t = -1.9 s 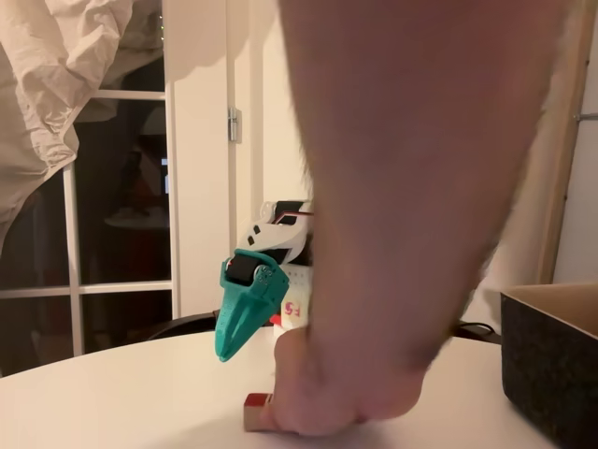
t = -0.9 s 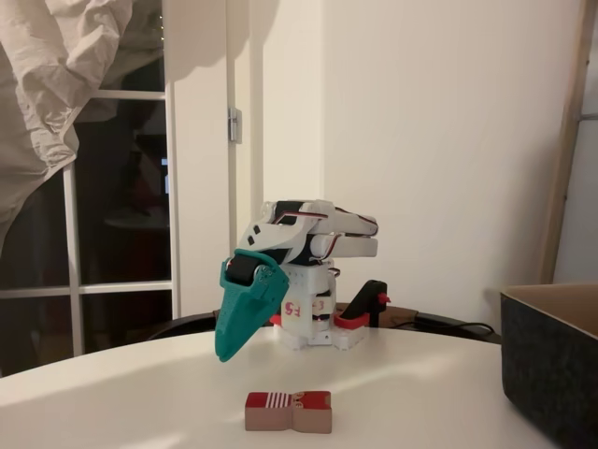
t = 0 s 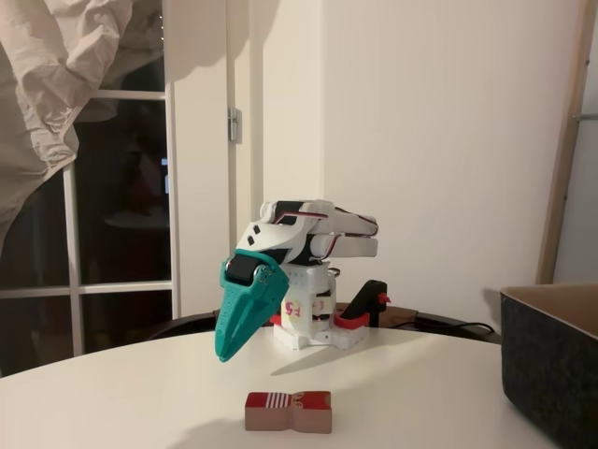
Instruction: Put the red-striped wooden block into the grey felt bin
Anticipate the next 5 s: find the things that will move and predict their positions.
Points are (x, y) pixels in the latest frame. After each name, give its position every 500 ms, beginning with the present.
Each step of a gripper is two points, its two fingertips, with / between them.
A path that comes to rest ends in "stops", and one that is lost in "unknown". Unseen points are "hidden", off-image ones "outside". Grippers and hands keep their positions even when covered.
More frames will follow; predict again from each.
gripper: (186, 306)/(186, 306) (186, 306)/(186, 306) (186, 306)/(186, 306) (187, 306)/(187, 306) (193, 301)/(193, 301) (204, 182)/(208, 172) (206, 155)/(221, 119) (233, 301)/(258, 283) (271, 355)/(304, 354) (292, 374)/(333, 381) (296, 395)/(342, 400)

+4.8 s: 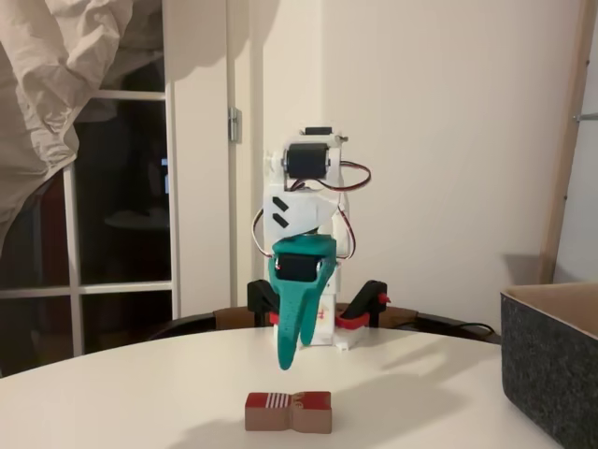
red-striped wooden block: (288, 412) (288, 412) (288, 412) (288, 412) (288, 412) (289, 412) (292, 412) (270, 385) (241, 350) (216, 295) (256, 184)
gripper: (298, 384)/(343, 390) (295, 411)/(341, 417) (283, 436)/outside outside outside outside outside outside (217, 419)/(223, 419) (171, 256)/(177, 244) (230, 81)/(243, 63)

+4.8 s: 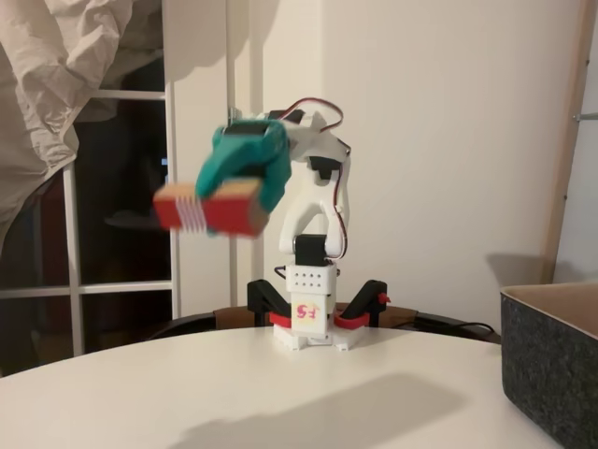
red-striped wooden block: (209, 209) (350, 135) (472, 94) hidden hidden hidden hidden hidden hidden hidden hidden
gripper: (195, 130)/(206, 113) (340, 29)/(353, 12) outside outside outside outside (564, 61)/(580, 39) (210, 151)/(215, 144) (184, 271)/(184, 271) (183, 295)/(183, 295) (182, 308)/(182, 308)

